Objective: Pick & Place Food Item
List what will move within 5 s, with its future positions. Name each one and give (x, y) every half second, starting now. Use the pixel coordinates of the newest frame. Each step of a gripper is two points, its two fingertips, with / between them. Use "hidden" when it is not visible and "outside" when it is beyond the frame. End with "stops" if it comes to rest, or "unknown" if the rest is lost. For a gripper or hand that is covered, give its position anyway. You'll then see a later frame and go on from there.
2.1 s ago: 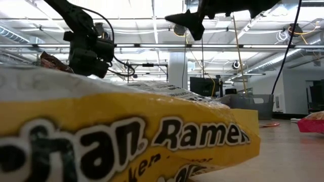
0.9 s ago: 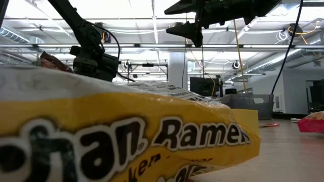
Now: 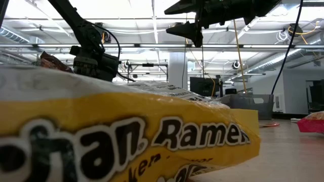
yellow ramen packet with pink stripe: hidden hidden (98, 85) (104, 72) (116, 51) (126, 32) (133, 24) (141, 17) (145, 18) stops
robot's left gripper: (78, 105)/(78, 105) (73, 103)/(73, 103) (80, 78)/(80, 77) (98, 51)/(98, 51) (116, 20)/(116, 20) (126, 3)/(126, 3) outside outside outside stops
robot's right gripper: (165, 14)/(167, 31) (165, 15)/(167, 32) (165, 15)/(167, 32) (165, 15)/(167, 32) (165, 13)/(167, 31) outside/(164, 18) (165, 8)/(166, 24) outside/(166, 15) outside/(166, 14) outside/(166, 15) (167, 3)/(166, 10)

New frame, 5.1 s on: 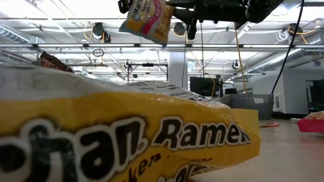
yellow ramen packet with pink stripe: (147, 17) (149, 19) (153, 23) (157, 25) (161, 22) (163, 16) (162, 17) (163, 16) (164, 13) (163, 11) (160, 14)
robot's left gripper: outside outside outside outside (151, 3)/outside outside (154, 1)/outside (154, 5)/outside (154, 1)/outside outside outside
robot's right gripper: (167, 4)/(166, 10) (166, 7)/(166, 7) (166, 7)/(166, 7) (167, 4)/(167, 4) outside outside stops

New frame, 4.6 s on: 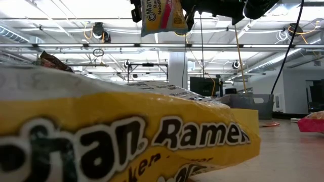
yellow ramen packet with pink stripe: (163, 10) (160, 15) (155, 21) (143, 34) (129, 46) (119, 56) (117, 72) (117, 80) (119, 83) (120, 86) (123, 91)
robot's left gripper: outside outside (153, 0)/(153, 0) (136, 24)/(136, 24) (125, 36)/(125, 36) (118, 44)/(118, 44) (116, 63)/(116, 63) (119, 69)/(119, 69) (121, 69)/(121, 69) (119, 77)/(119, 77) (121, 82)/(121, 82)
robot's right gripper: outside outside outside/(166, 5) outside/(166, 7) outside/(166, 10) (167, 1)/(166, 17) (167, 6)/(167, 22) (167, 13)/(168, 27) (168, 20)/(169, 34) stops

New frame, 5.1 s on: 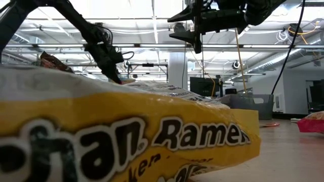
robot's left gripper: (121, 83)/(121, 83) (120, 85)/(120, 85) (119, 90)/(119, 90) (120, 91)/(120, 91) (125, 84)/(125, 84) (122, 86)/(122, 86) (122, 87)/(122, 87) (122, 87)/(122, 87) (121, 87)/(121, 86) (119, 87)/(120, 86) (120, 69)/(122, 69)
robot's right gripper: (168, 22)/(170, 35) (169, 23)/(171, 37) (170, 26)/(172, 38) (170, 27)/(172, 40) stops

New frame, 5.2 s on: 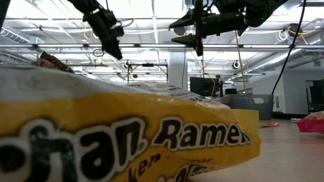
robot's left gripper: (120, 58)/(122, 57) (125, 39)/(128, 35) (131, 14)/(133, 5) outside outside (57, 9)/outside (22, 23)/(19, 10) (19, 34)/(12, 23) (6, 53)/outside outside outside
robot's right gripper: (170, 27)/(172, 40) (170, 27)/(172, 39) (171, 24)/(172, 39) (174, 25)/(174, 42) (184, 16)/(181, 33) (185, 23)/(185, 38) (186, 25)/(186, 39) (186, 20)/(187, 36) (186, 18)/(186, 34) (185, 9)/(183, 27) (185, 5)/(183, 24)

